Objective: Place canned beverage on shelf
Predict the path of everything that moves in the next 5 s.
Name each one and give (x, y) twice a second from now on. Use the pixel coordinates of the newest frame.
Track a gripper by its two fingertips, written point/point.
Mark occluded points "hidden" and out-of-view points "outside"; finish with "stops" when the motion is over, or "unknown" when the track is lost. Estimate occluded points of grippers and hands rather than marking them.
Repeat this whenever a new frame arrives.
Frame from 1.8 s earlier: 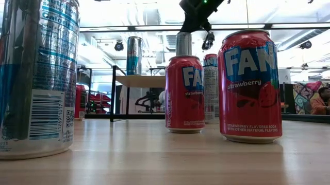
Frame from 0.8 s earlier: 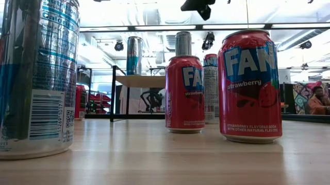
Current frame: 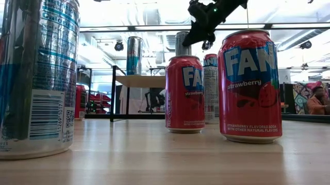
robot's right gripper: (183, 46)/(183, 46) (183, 51)/(183, 51) (184, 53)/(184, 53) (187, 56)/(187, 56) (185, 60)/(185, 60) (184, 64)/(184, 64) (188, 65)/(188, 65) (185, 62)/(185, 62) (185, 62)/(185, 62) (187, 62)/(187, 62) (186, 65)/(186, 65)

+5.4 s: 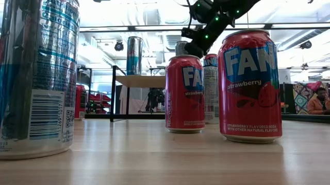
robot's right gripper: (184, 67)/(184, 67) (184, 70)/(184, 70) (183, 69)/(183, 69) (183, 68)/(183, 68) (183, 69)/(183, 69) (183, 68)/(183, 68) (183, 68)/(183, 68) (181, 57)/(181, 57) (192, 36)/(192, 36) (208, 12)/(208, 12) (225, 11)/(225, 11)

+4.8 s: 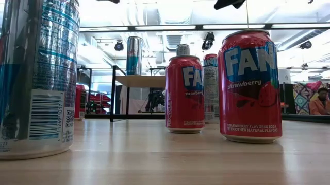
robot's right gripper: (216, 8)/(216, 8) (237, 9)/(237, 9) (263, 5)/(263, 5) (275, 0)/(275, 0) (272, 0)/(272, 0) outside outside outside outside outside outside

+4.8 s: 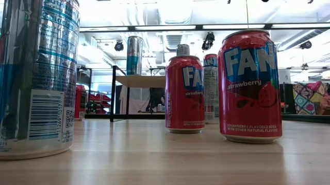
red Coca-Cola can: hidden hidden hidden hidden hidden hidden (122, 9) (137, 17) (153, 24) (159, 34) (166, 28)
robot's left gripper: outside outside outside outside outside outside outside (143, 11)/(141, 1) (155, 16)/(153, 8) (158, 28)/(156, 21) (166, 22)/(163, 14)
robot's right gripper: outside outside outside outside outside outside outside outside outside outside (213, 23)/(213, 23)

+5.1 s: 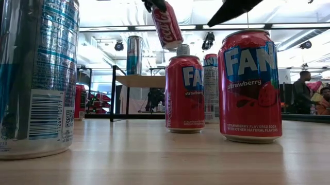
red Coca-Cola can: (167, 26) (159, 11) (164, 12) (169, 13) (172, 16) (171, 26) (170, 35) (168, 38) (168, 38) (165, 47) (164, 50)
robot's left gripper: (165, 18)/(162, 9) (157, 4)/outside (161, 9)/outside (167, 6)/outside (167, 7)/outside outside outside outside outside outside outside
robot's right gripper: (208, 26)/(208, 26) (191, 23)/(191, 24) (185, 10)/(187, 18) (173, 10)/(178, 18) (168, 17)/(172, 21) (170, 28)/(175, 32) (166, 35)/(172, 41) (163, 37)/(170, 42) (165, 36)/(173, 42) (159, 47)/(167, 52) (159, 51)/(168, 54)

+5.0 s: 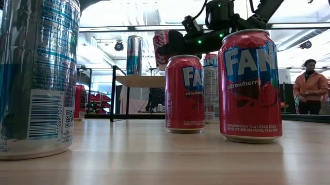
red Coca-Cola can: (164, 50) (167, 53) (168, 57) stops
robot's left gripper: outside outside outside outside outside outside outside outside outside stops
robot's right gripper: (159, 51)/(168, 54) (162, 54)/(171, 57) (163, 58)/(173, 61) (163, 60)/(173, 62) (163, 61)/(175, 63) (165, 53)/(177, 56) (169, 39)/(180, 44) (175, 17)/(185, 25) (178, 16)/(183, 21) (177, 20)/(177, 20) (169, 32)/(169, 32)

